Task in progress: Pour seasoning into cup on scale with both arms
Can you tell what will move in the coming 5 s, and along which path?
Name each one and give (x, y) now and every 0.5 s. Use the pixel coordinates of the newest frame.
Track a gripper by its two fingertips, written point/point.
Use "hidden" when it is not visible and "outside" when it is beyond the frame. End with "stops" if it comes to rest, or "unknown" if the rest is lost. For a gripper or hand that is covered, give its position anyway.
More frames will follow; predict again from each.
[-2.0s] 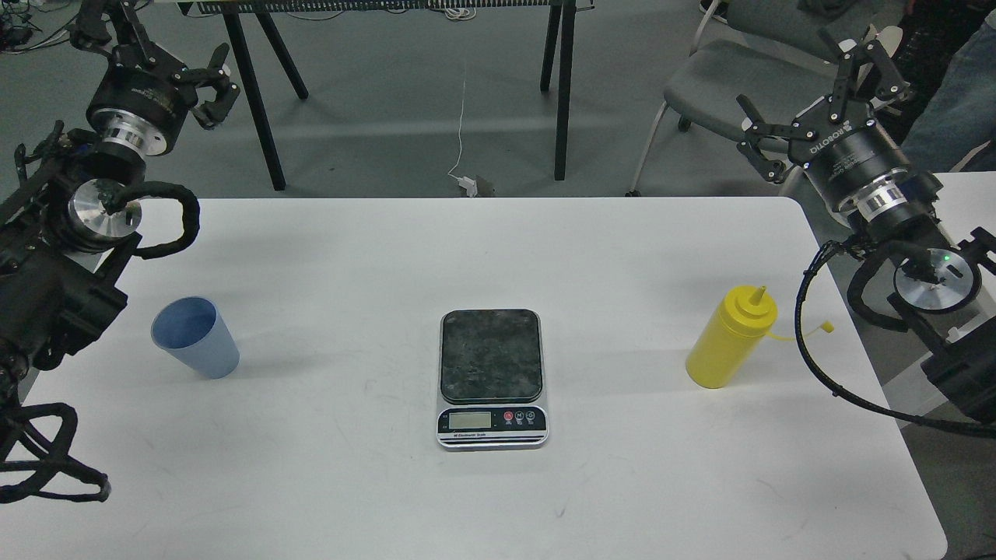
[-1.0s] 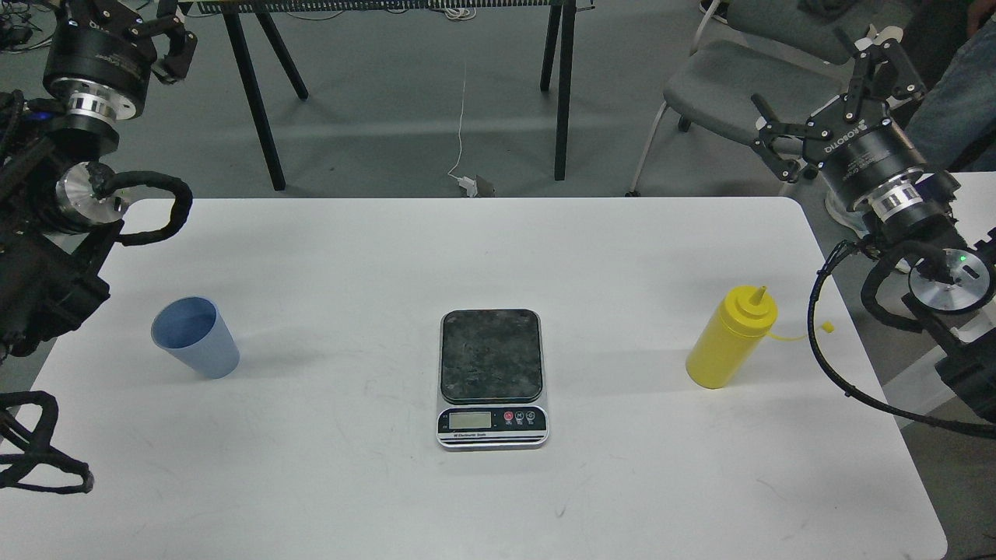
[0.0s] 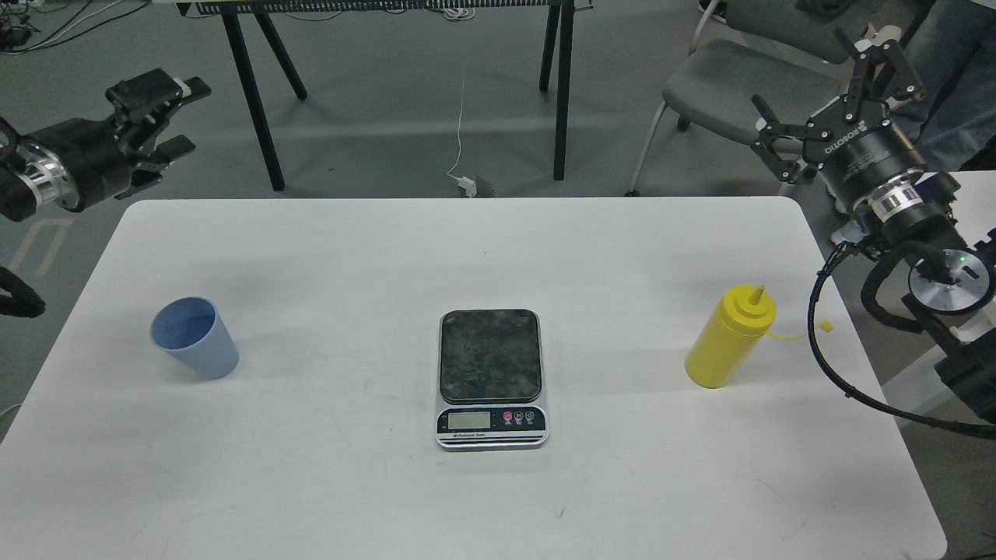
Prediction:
blue plastic cup: (196, 338) (196, 338) (196, 338) (196, 338) (196, 338) (193, 341) (184, 327) (193, 324) (240, 265) (404, 252) (465, 294)
robot's left gripper: (202, 81)/(191, 136) (220, 174)/(182, 198) (187, 242)/(139, 253) (182, 293)/(131, 298) (195, 306)/(146, 311) (174, 327)/(141, 329) (156, 325)/(152, 325) (164, 321)/(161, 321) (204, 262)/(200, 261) (380, 221)/(377, 217) (463, 271)/(460, 265)
robot's right gripper: (837, 31)/(760, 91) (838, 29)/(760, 90) (836, 26)/(758, 88) (835, 27)/(758, 88) (835, 28)/(757, 89) (831, 32)/(754, 93) (829, 34)/(752, 94) (828, 35)/(752, 95) (829, 36)/(753, 95) (845, 27)/(766, 86) (862, 32)/(780, 89)

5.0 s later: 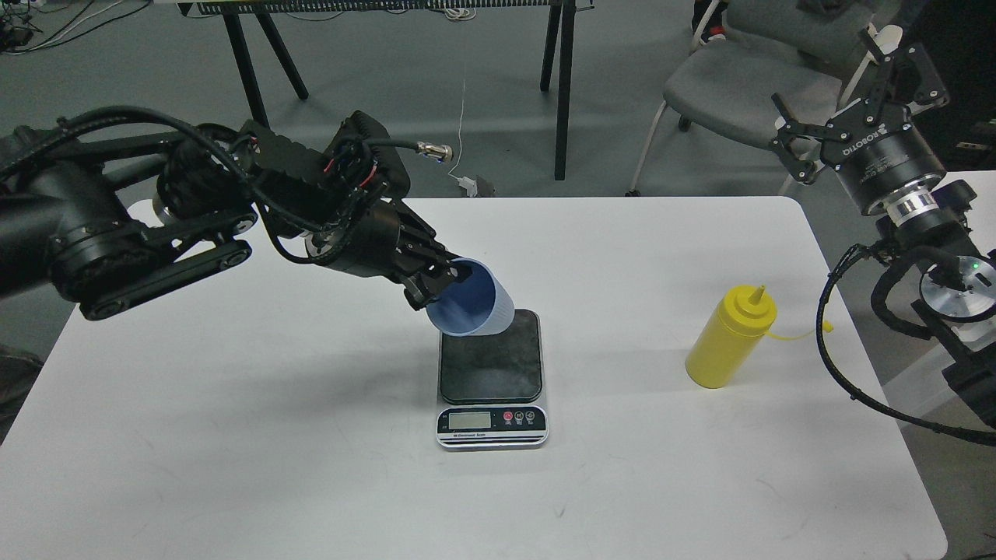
blue plastic cup: (470, 299) (507, 322) (504, 320) (508, 324) stops
robot's left gripper: (466, 274)/(464, 268) (494, 299)/(492, 292) (497, 311)/(495, 303) (522, 122)/(510, 110) outside outside outside outside outside outside outside/(166, 1)
robot's right gripper: (863, 32)/(781, 90) (857, 44)/(777, 100) (870, 42)/(785, 94) (915, 47)/(826, 98) outside/(930, 181) (985, 288)/(910, 329) (886, 345)/(821, 382) (803, 355)/(740, 387) (776, 336)/(713, 365) (758, 302)/(694, 331) (747, 297)/(688, 325)

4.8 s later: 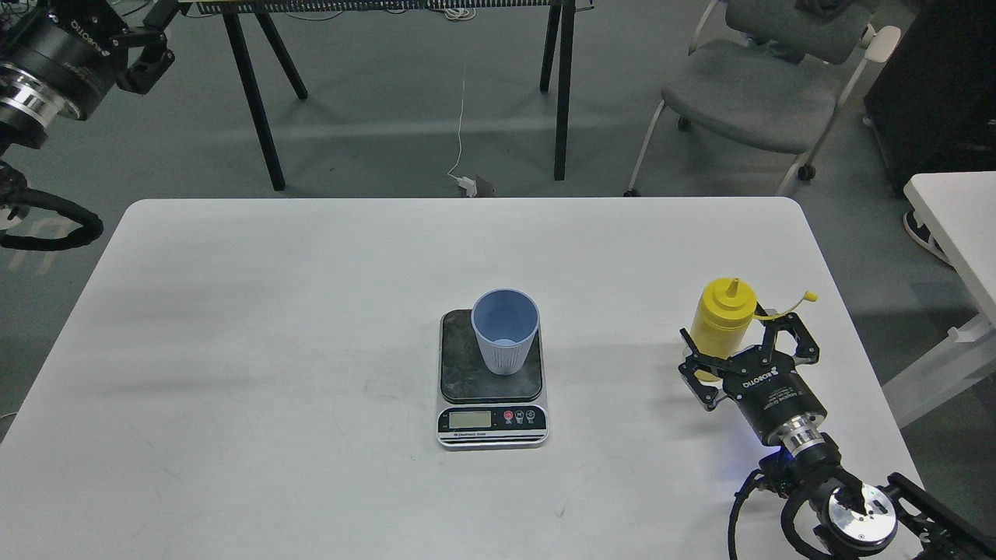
yellow squeeze bottle: (721, 328) (733, 326) (742, 324) (747, 320) (749, 317) (735, 250) (666, 191) (556, 172) (510, 187) (494, 194) (544, 169)
robot's right gripper: (747, 298)/(688, 325) (762, 294)/(697, 322) (792, 288)/(722, 311) (779, 291)/(728, 309) (777, 291)/(732, 307) (778, 242)/(737, 266) (625, 203)/(635, 225) (531, 209)/(558, 202) (498, 243)/(525, 223) (480, 249)/(507, 229) (543, 121)/(563, 144)

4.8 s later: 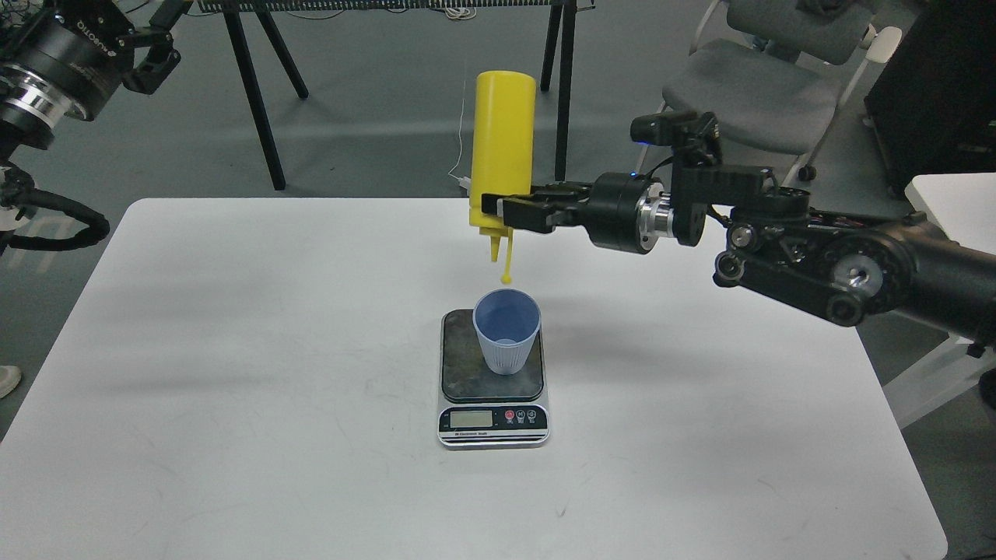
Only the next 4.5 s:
yellow squeeze bottle: (501, 156) (618, 192) (727, 230) (731, 285) (726, 308) (727, 316) (731, 323) stops
robot's right gripper: (480, 214)/(509, 203) (700, 77)/(666, 124) (770, 201)/(718, 218) (773, 265)/(723, 271) (763, 285)/(714, 293) (758, 300)/(706, 312) (778, 335)/(708, 350) (896, 362)/(820, 381) outside/(986, 131) (727, 41)/(664, 100)

